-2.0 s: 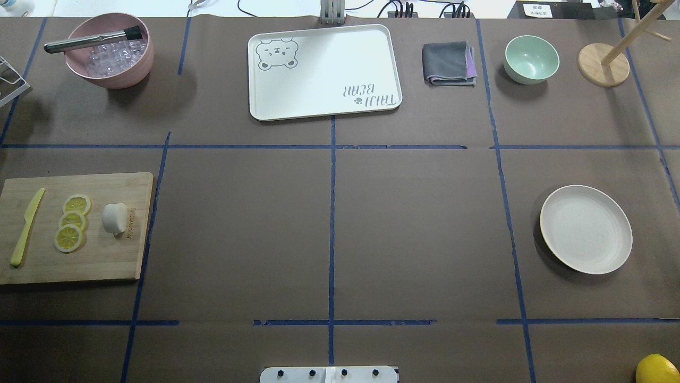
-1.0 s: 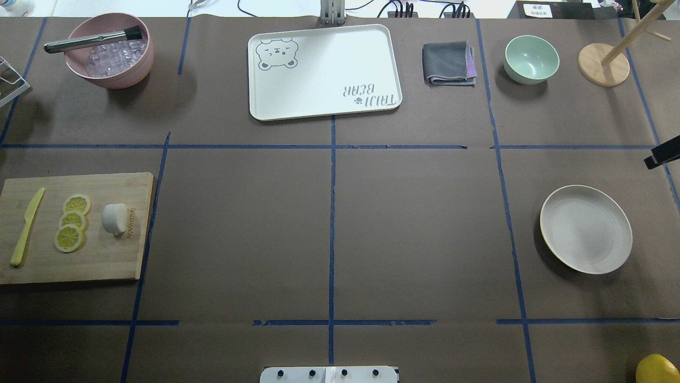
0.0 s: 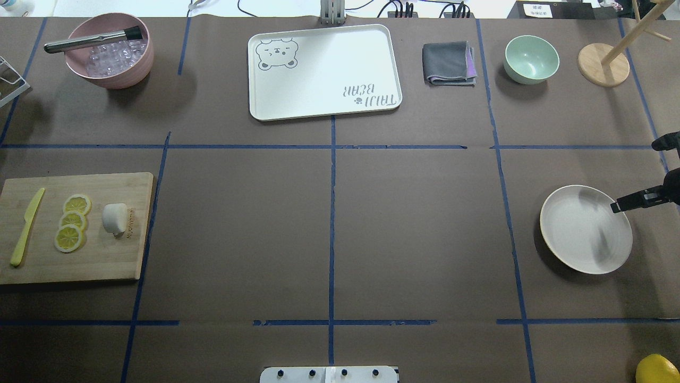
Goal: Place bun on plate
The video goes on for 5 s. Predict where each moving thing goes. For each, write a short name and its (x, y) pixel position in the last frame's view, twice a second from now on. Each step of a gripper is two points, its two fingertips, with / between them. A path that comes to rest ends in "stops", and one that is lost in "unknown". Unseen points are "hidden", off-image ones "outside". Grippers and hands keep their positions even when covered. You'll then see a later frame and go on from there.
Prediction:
round white plate: (585, 229) (585, 230) (585, 237) (557, 231) (462, 203) (357, 202) (322, 218) stops
robot's right gripper: (614, 208)/(646, 201) (620, 231)/(648, 224) (622, 233)/(630, 231) (602, 220)/(603, 219) (503, 194)/(504, 194) (395, 202)/(397, 202) (364, 218)/(366, 218) (376, 186)/(410, 190) (484, 129)/(526, 123) (638, 129)/(678, 114) outside

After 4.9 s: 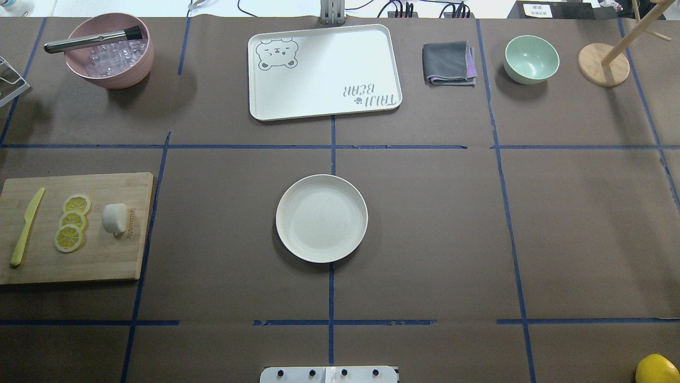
white bun: (115, 218) (115, 218) (115, 218) (115, 218) (115, 218) (116, 217) (144, 205) (237, 212) (325, 220) (333, 226) (334, 227)
robot's left gripper: outside outside (35, 171)/(76, 171) (77, 204)/(118, 204) (92, 218)/(131, 219) (111, 221)/(126, 223) (147, 206)/(153, 206) (238, 199)/(246, 198) (320, 224)/(331, 223) (326, 230)/(344, 229) (302, 211)/(343, 208)

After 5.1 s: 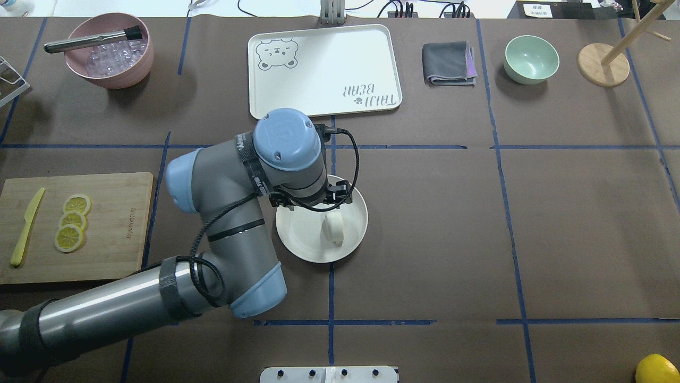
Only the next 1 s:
robot's left gripper: (291, 205)/(333, 204) (181, 162)/(222, 173) outside/(25, 130)

